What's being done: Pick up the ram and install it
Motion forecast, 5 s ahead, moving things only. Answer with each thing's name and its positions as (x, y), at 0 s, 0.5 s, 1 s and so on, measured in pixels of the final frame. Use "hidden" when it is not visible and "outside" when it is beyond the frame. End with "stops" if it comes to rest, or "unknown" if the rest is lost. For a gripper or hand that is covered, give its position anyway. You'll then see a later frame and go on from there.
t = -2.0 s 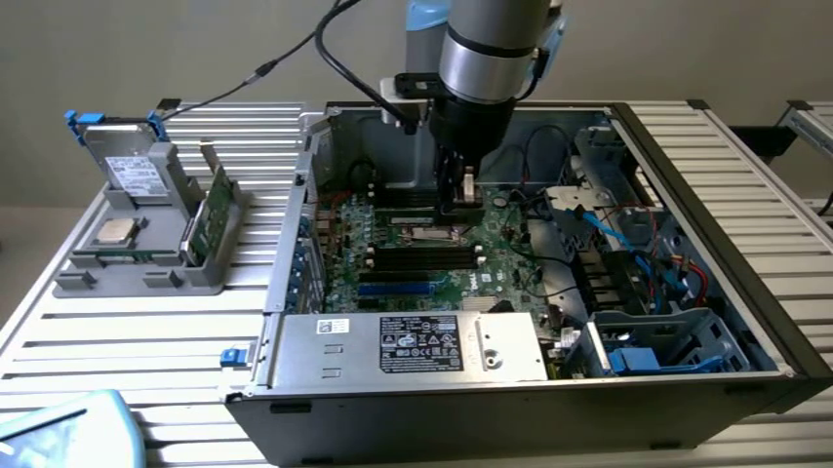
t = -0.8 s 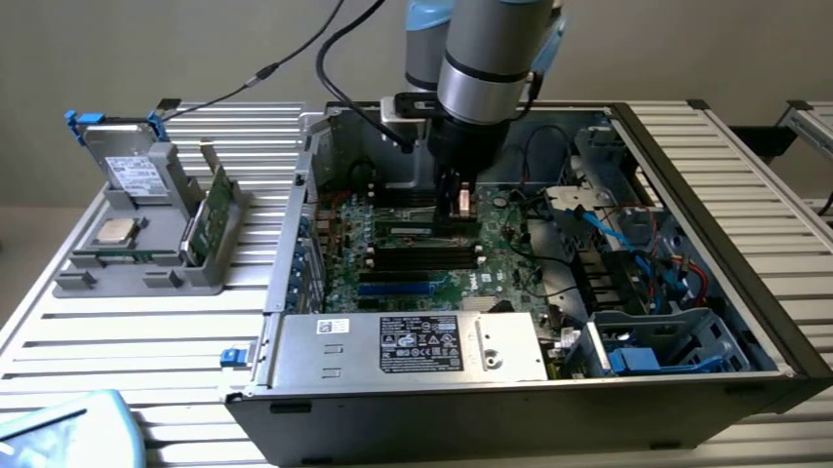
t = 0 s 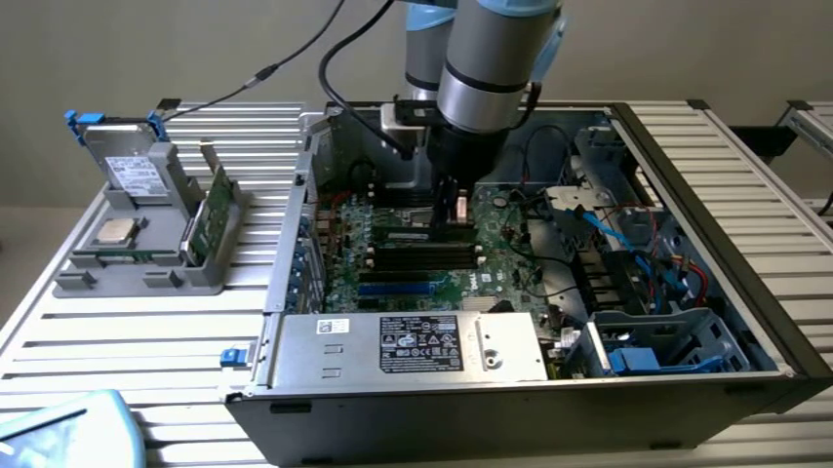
green RAM stick: (424, 234) (423, 237) (423, 239) (426, 240) (427, 241) (427, 241) (427, 243) (425, 247) stops

